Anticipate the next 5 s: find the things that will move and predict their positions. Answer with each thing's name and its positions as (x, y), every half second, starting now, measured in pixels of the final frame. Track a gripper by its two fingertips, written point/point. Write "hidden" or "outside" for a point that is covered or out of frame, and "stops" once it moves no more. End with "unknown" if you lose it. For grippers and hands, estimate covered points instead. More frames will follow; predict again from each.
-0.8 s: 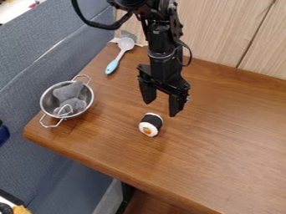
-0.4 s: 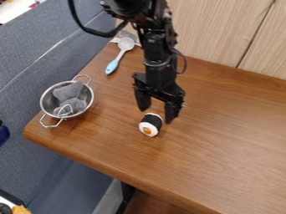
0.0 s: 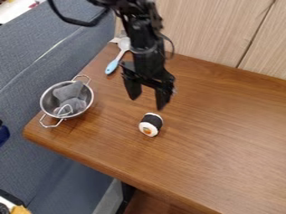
grey plush mouse: (70, 98) (70, 98) (70, 98) (70, 98) (70, 98) (70, 98) (67, 97) (66, 95) (72, 87) (78, 79) (115, 94)
black robot gripper: (134, 99)/(160, 110) (103, 96)/(131, 103) (73, 93)/(103, 97) (43, 90)/(74, 90) (43, 92)/(74, 92) (49, 96)/(79, 97) (54, 102)/(78, 101) (57, 100)/(78, 100) (62, 91)/(83, 92) (68, 83)/(89, 85) (106, 96)/(126, 101)

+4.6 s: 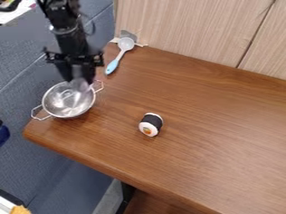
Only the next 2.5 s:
grey plush mouse: (79, 77) (124, 98) (170, 119) (186, 129) (184, 131) (183, 133)
black robot gripper: (69, 81)/(90, 84) (116, 100)/(135, 106) (162, 119)/(180, 127) (177, 127)/(194, 138) (171, 126)/(193, 139) (171, 118)/(196, 133)

